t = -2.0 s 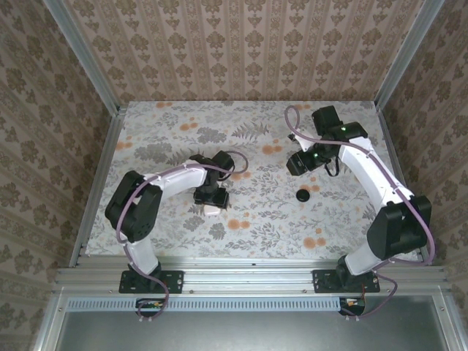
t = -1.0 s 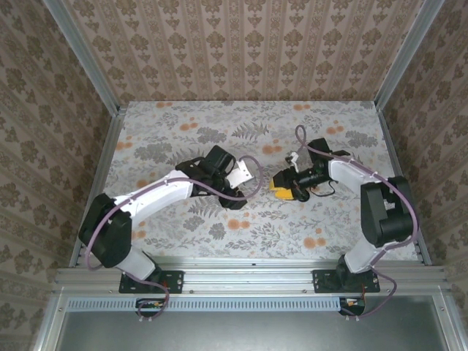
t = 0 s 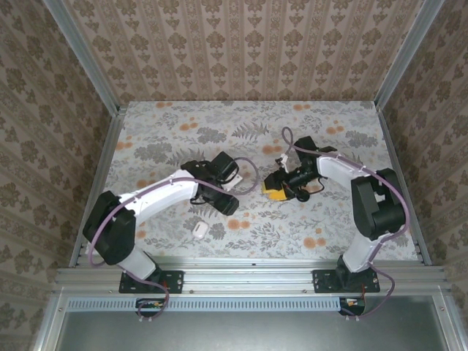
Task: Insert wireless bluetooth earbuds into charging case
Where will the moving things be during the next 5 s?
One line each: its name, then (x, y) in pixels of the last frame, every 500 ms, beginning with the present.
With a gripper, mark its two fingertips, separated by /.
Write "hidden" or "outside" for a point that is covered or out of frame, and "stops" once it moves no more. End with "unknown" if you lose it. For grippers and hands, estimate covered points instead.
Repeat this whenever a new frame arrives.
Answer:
white earbud charging case: (200, 230) (200, 230) (200, 232) (221, 210) (243, 187) (253, 183) (257, 189) (259, 190) (261, 190) (262, 187) (263, 182)
robot's left gripper: (220, 199)/(233, 208) (194, 221)/(210, 228) (195, 228)/(208, 233) (204, 222)/(212, 226) (243, 188)/(249, 194) (255, 182)/(258, 189) (258, 186)/(260, 197) (260, 186)/(262, 197) (264, 185)/(265, 197) (259, 173)/(265, 195) (254, 171)/(264, 188)
robot's right gripper: (262, 192)/(270, 197) (264, 193)/(271, 198) (264, 193)/(271, 197) (268, 195)/(276, 198) (276, 191)/(285, 188) (279, 179)/(289, 176) (267, 183)/(272, 188) (259, 187)/(264, 193) (258, 189)/(261, 194) (259, 185)/(263, 189) (263, 173)/(270, 178)

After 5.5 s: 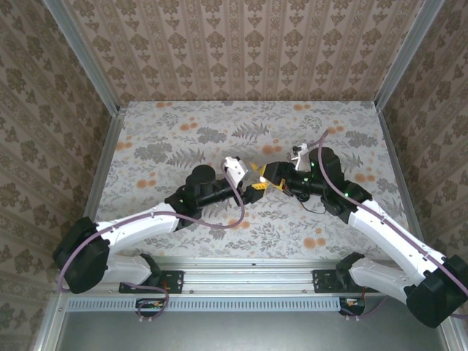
white earbud charging case: (263, 177) (262, 176) (261, 176) (262, 182) (263, 186) (263, 189) (264, 201) (258, 205) (257, 201) (257, 197) (258, 196)
robot's left gripper: (259, 169)/(268, 184) (264, 174)/(267, 180) (259, 175)/(261, 180) (262, 186)/(263, 191) (263, 186)/(263, 192) (257, 184)/(259, 201) (252, 193)/(253, 210) (255, 200)/(255, 212) (255, 201)/(256, 208) (253, 195)/(254, 201) (256, 197)/(256, 203)
robot's right gripper: (261, 173)/(268, 179) (258, 172)/(266, 178) (276, 165)/(286, 165) (275, 189)/(277, 173) (269, 195)/(268, 184) (273, 191)/(273, 188) (272, 204)/(271, 200) (266, 206)/(266, 203) (265, 205)/(265, 200) (270, 211)/(269, 197) (261, 202)/(262, 183)

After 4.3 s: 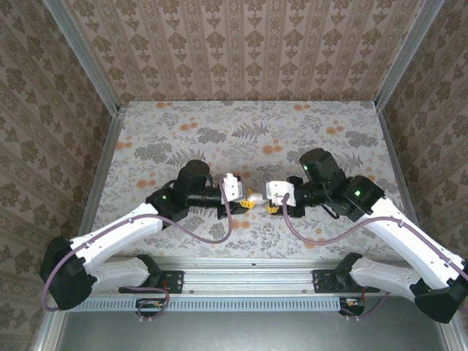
white earbud charging case: (257, 198) (258, 197) (258, 196) (252, 191) (219, 169) (175, 162) (160, 165) (155, 167) (155, 167) (155, 167) (167, 166)
white earbud: hidden hidden hidden hidden (205, 195) (205, 195) (205, 195) (205, 195) (205, 195) (205, 195) (218, 196)
robot's left gripper: (254, 198)/(255, 204) (255, 196)/(256, 202) (256, 195)/(256, 202) (255, 198)/(255, 203) (222, 175)/(224, 179) (170, 165)/(174, 165) (161, 173)/(165, 172) (158, 174)/(163, 174) (158, 174)/(163, 173) (158, 174)/(163, 173) (163, 174)/(168, 173)
robot's right gripper: (267, 207)/(266, 198) (265, 207)/(266, 187) (263, 197)/(265, 179) (267, 183)/(271, 167) (258, 162)/(267, 151) (226, 170)/(238, 170) (208, 179)/(219, 185) (200, 184)/(208, 189) (203, 192)/(210, 195) (205, 193)/(209, 195) (214, 194)/(219, 196)

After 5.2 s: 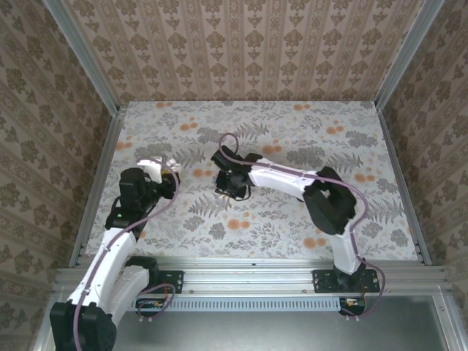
white earbud charging case: (173, 166) (201, 172) (223, 178) (229, 178) (231, 179) (232, 181) (232, 182) (230, 181) (228, 181) (224, 181) (221, 181)
white earbud: (224, 196) hidden hidden hidden (236, 173) (236, 183) (234, 185) (231, 183) (248, 195) (273, 217) (273, 217)
robot's left gripper: (173, 171)/(178, 172) (203, 177)/(206, 180) (223, 181)/(224, 185) (228, 182)/(230, 186) (230, 183)/(232, 188) (232, 184)/(233, 189) (234, 185)/(235, 189) (235, 181)/(236, 186) (232, 184)/(233, 188) (220, 184)/(222, 188) (219, 186)/(221, 190)
robot's right gripper: (221, 192)/(226, 194) (234, 168)/(239, 167) (234, 163)/(238, 160) (232, 168)/(235, 164) (235, 174)/(237, 168) (235, 188)/(235, 181) (232, 189)/(232, 182) (229, 187)/(229, 181) (235, 183)/(236, 177) (253, 197)/(256, 195) (270, 215)/(274, 215)

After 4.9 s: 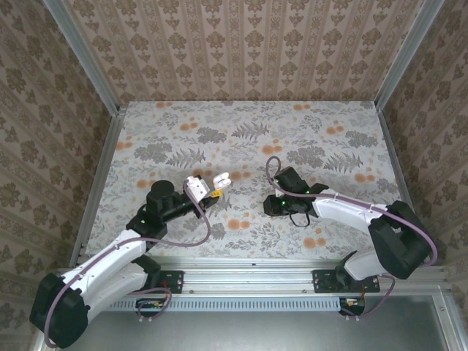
white earbud charging case: (222, 181) (221, 181) (220, 183) (222, 184) (224, 185) (225, 186) (235, 186) (239, 179) (237, 177) stops
white earbud: (273, 217) (273, 217) (273, 217) (272, 214) (271, 211) (271, 208) hidden (244, 175) (236, 175) stops
robot's left gripper: (219, 185)/(222, 189) (218, 186)/(221, 190) (218, 187)/(220, 191) (217, 187)/(220, 191) (217, 187)/(220, 191) (223, 191)/(226, 194) (233, 189)/(235, 193) (238, 183)/(240, 187) (239, 181)/(241, 185) stops
robot's right gripper: (266, 209)/(270, 208) (267, 213)/(278, 213) (269, 213)/(281, 214) (270, 218)/(278, 219) (271, 218)/(275, 219) (269, 203)/(272, 204) (260, 173)/(263, 173) (246, 171)/(249, 169) (239, 174)/(242, 172) (236, 175)/(238, 172) (234, 175)/(237, 173)

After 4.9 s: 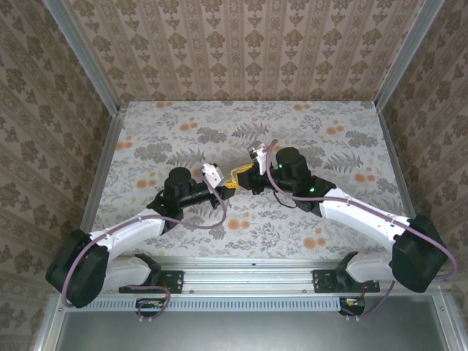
white earbud charging case: (235, 176) (236, 173) (236, 171) (234, 169) (232, 168) (219, 164) (191, 161) (165, 166) stops
white earbud: (233, 175) (235, 174) (235, 173) (232, 173) (230, 172) (218, 168) (194, 163) hidden hidden hidden hidden
robot's left gripper: (238, 179)/(240, 183) (238, 177)/(240, 181) (237, 175)/(239, 179) (233, 174)/(235, 177) (232, 174)/(234, 177) (230, 172)/(232, 176) (191, 165)/(195, 167) (174, 173)/(178, 173) (170, 172)/(174, 172) stops
robot's right gripper: (234, 175)/(237, 172) (234, 174)/(237, 171) (236, 177)/(244, 168) (235, 173)/(248, 164) (233, 174)/(247, 167) (237, 169)/(250, 164) (233, 163)/(246, 162) (226, 173)/(238, 185) (222, 178)/(227, 189) (225, 180)/(228, 189) (226, 180)/(229, 187)

